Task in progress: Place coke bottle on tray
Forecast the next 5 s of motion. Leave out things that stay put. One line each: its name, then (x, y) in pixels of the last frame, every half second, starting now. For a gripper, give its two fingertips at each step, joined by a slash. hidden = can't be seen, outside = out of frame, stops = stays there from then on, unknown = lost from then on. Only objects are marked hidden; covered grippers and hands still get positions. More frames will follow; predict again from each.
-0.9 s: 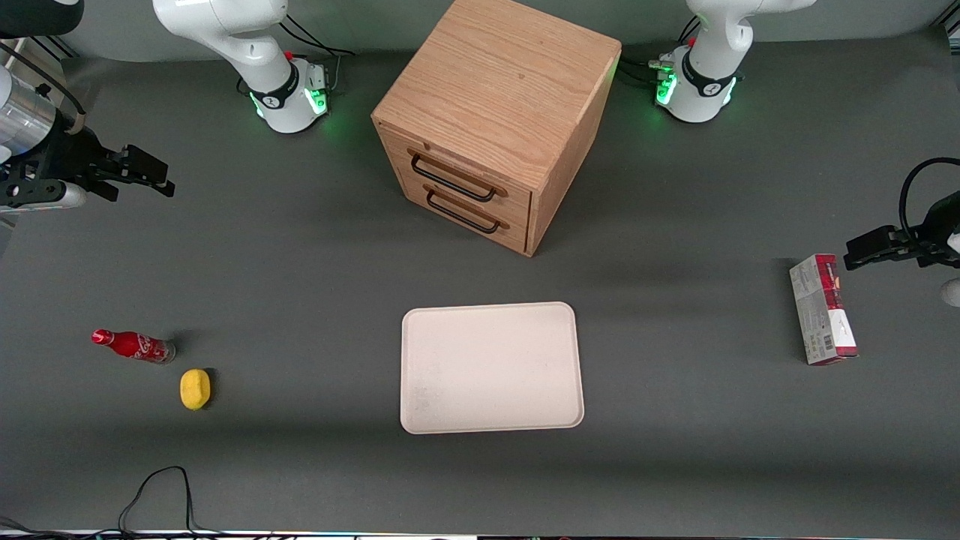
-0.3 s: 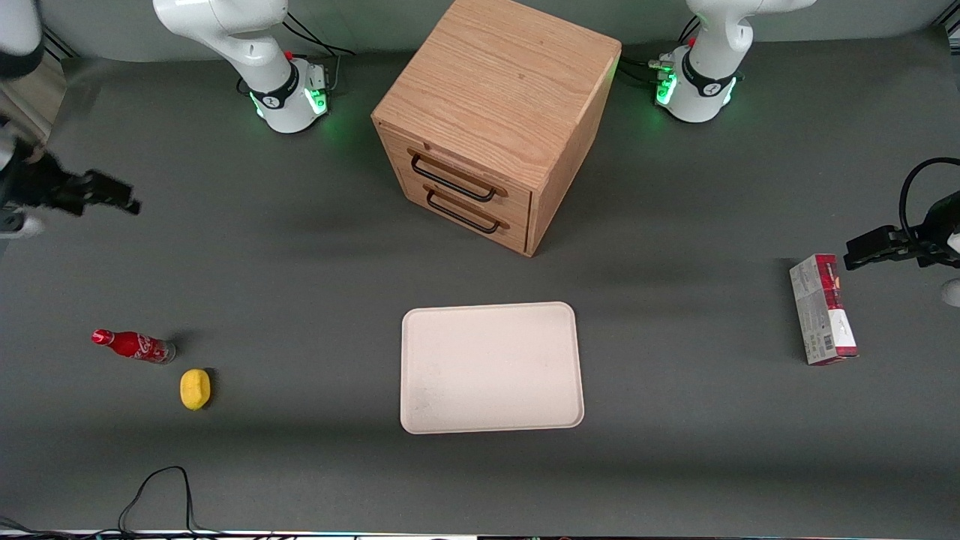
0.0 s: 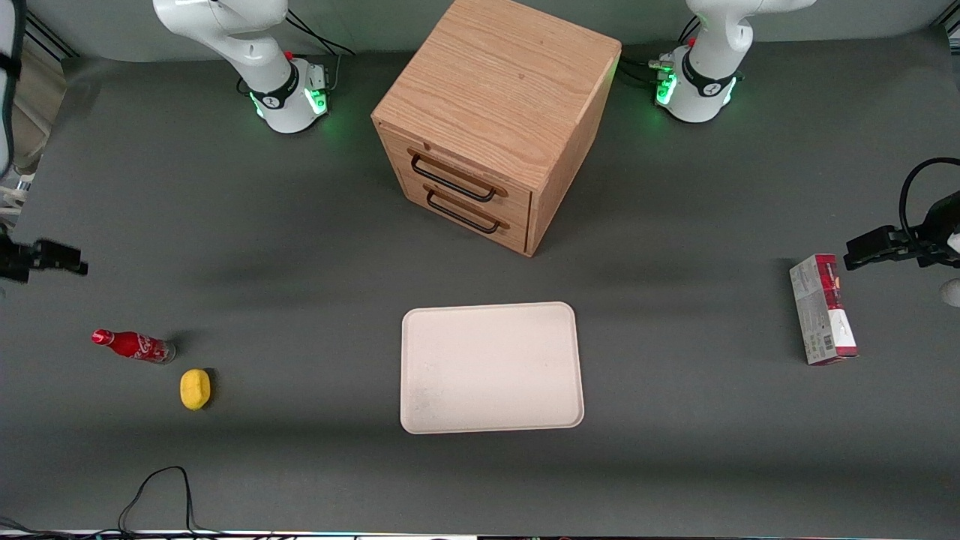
red coke bottle: (138, 347) (138, 347) (138, 347) (142, 347) (145, 348) (143, 311) (226, 298) (351, 333) (420, 372) (427, 380) (425, 386)
gripper: (33, 276)/(87, 269) (70, 336)/(114, 324) (94, 352)/(130, 340) (100, 347)/(125, 339) (110, 348)/(125, 344) (96, 315)/(113, 311) (187, 291)/(206, 287) (336, 325)/(354, 320) (399, 367)/(415, 361) (412, 375)/(428, 369) (408, 383)/(425, 377)

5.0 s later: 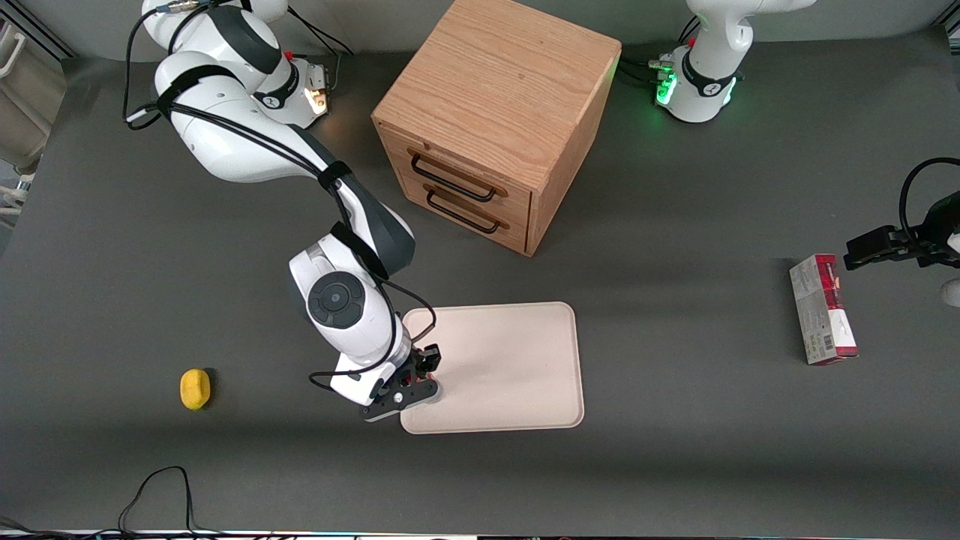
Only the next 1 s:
gripper: (408, 383)/(424, 377) (383, 393)/(429, 378) (273, 321)/(326, 313)

